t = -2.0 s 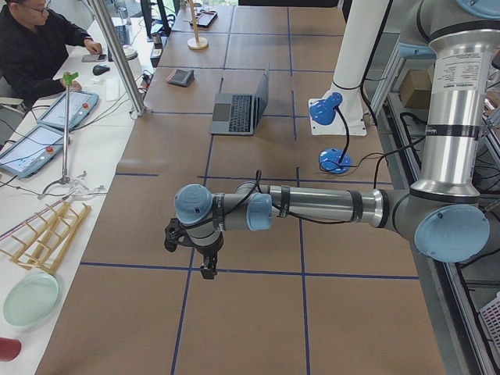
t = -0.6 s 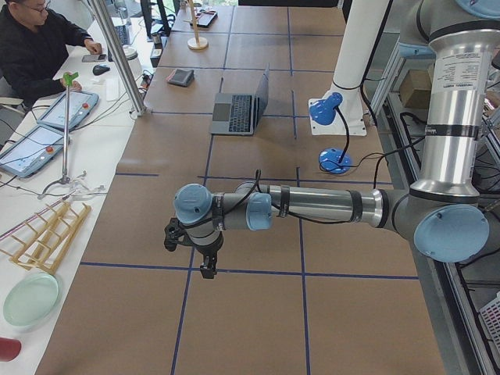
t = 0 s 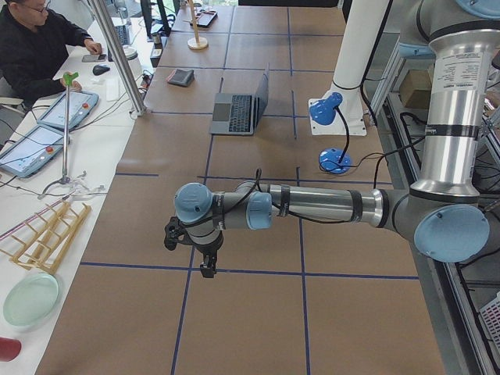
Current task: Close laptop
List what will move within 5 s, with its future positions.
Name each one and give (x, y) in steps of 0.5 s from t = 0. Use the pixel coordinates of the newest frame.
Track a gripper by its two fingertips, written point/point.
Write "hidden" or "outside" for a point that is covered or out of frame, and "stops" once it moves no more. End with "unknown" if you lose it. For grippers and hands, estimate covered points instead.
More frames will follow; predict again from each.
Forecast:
left gripper: (208, 277)/(210, 273) (212, 226)/(214, 222) (218, 174)/(219, 170) (247, 118)/(248, 114) (273, 81)/(274, 78) (277, 86)/(278, 83) (281, 92)/(282, 89) (280, 97)/(280, 94) (273, 99)/(273, 96) (261, 97)/(262, 94) (252, 97)/(253, 94)
right gripper: outside outside outside outside outside outside (285, 63)/(285, 61) (282, 68)/(282, 65) (276, 70)/(276, 67) (268, 68)/(268, 66) (261, 68)/(261, 66)

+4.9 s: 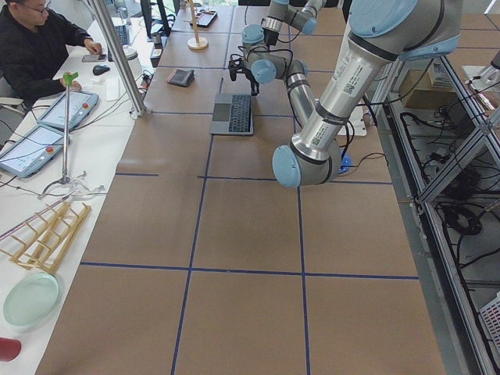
left gripper: (255, 96)/(255, 93) (244, 101)/(244, 98) (233, 106)/(233, 103) (229, 110)/(230, 107) (226, 114)/(226, 111) (223, 119)/(224, 116) (220, 125)/(220, 122) (213, 142)/(214, 139) (207, 159)/(208, 155) (201, 193)/(203, 189) (197, 252)/(201, 248)
right gripper: (263, 67)/(263, 65) (250, 73)/(250, 70) (237, 78)/(237, 76) (233, 84)/(233, 82) (230, 87)/(230, 85) (228, 83)/(228, 81) (226, 77)/(227, 75) (232, 57)/(233, 55) (238, 37)/(238, 35) (241, 23)/(242, 21) outside

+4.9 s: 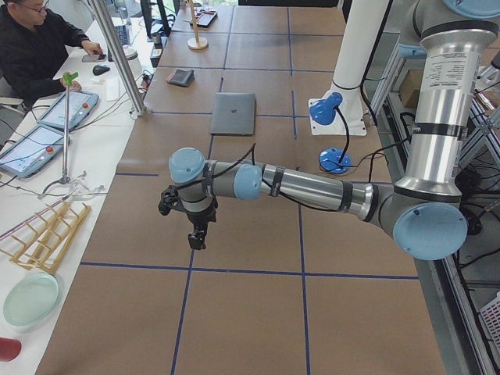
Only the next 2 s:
left gripper: (196, 250)/(199, 245) (203, 262)/(206, 258) (210, 275)/(213, 270) (213, 281)/(216, 277) (213, 281)/(216, 277)

